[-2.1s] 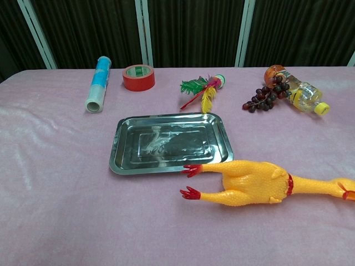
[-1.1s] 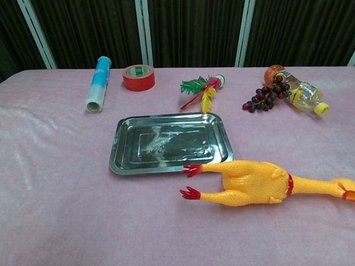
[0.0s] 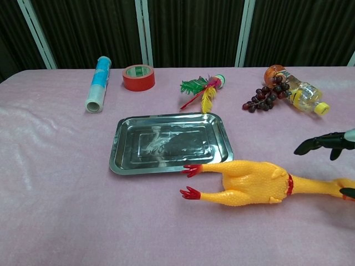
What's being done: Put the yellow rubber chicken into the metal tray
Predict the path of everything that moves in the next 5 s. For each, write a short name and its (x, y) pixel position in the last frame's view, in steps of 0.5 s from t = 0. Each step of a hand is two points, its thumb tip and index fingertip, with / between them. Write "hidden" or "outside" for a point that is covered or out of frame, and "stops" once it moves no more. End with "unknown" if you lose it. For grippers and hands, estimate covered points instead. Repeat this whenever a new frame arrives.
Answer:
yellow rubber chicken: (270, 184) (270, 184) (269, 186) (267, 187) (264, 177) (264, 142) (241, 125) (231, 115) (228, 109) (227, 107) (222, 107)
left robot hand: outside outside outside outside outside outside (57, 101)/(89, 37) (120, 107)/(148, 57) (170, 115)/(190, 72) (195, 118)/(208, 84) (200, 112)/(206, 86)
right robot hand: (340, 191)/(295, 153) (317, 197)/(280, 166) (305, 195)/(281, 173) (300, 195)/(279, 173) (301, 183)/(282, 164) (306, 152)/(286, 130) (282, 132)/(265, 113) (269, 121)/(255, 103) (265, 115)/(252, 98) (263, 113)/(251, 96) (259, 115)/(246, 98)

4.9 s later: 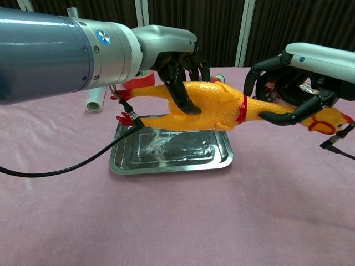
yellow rubber chicken: (222, 107) (223, 110) (223, 109) (222, 110) (224, 110) (226, 110) (225, 111) (220, 109) (189, 113) (153, 120) (160, 129)
left robot hand: (200, 112)/(206, 85) (201, 113)/(207, 88) (197, 117)/(204, 65) (199, 115)/(206, 89) (202, 113)/(208, 88) (203, 113)/(210, 74) (180, 104)/(182, 47) (122, 74)/(109, 24) (55, 60)/(35, 12) (9, 63)/(0, 19) (6, 69)/(0, 28)
right robot hand: (259, 115)/(246, 98) (259, 116)/(247, 99) (260, 114)/(248, 98) (258, 115)/(246, 100) (260, 114)/(248, 99) (263, 114)/(251, 98) (262, 115)/(250, 99) (254, 113)/(243, 98) (222, 116)/(213, 102) (183, 120)/(175, 109) (184, 128)/(178, 116)

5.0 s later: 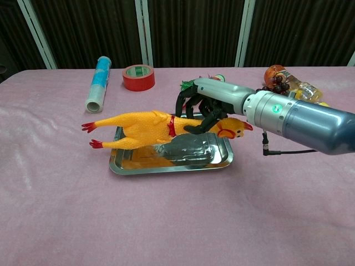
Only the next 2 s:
yellow rubber chicken: (160, 129) (169, 133) (169, 146) stops
right robot hand: (184, 128)/(178, 116) (192, 134)/(176, 112) (209, 132)/(187, 82) (300, 51)/(290, 39) outside

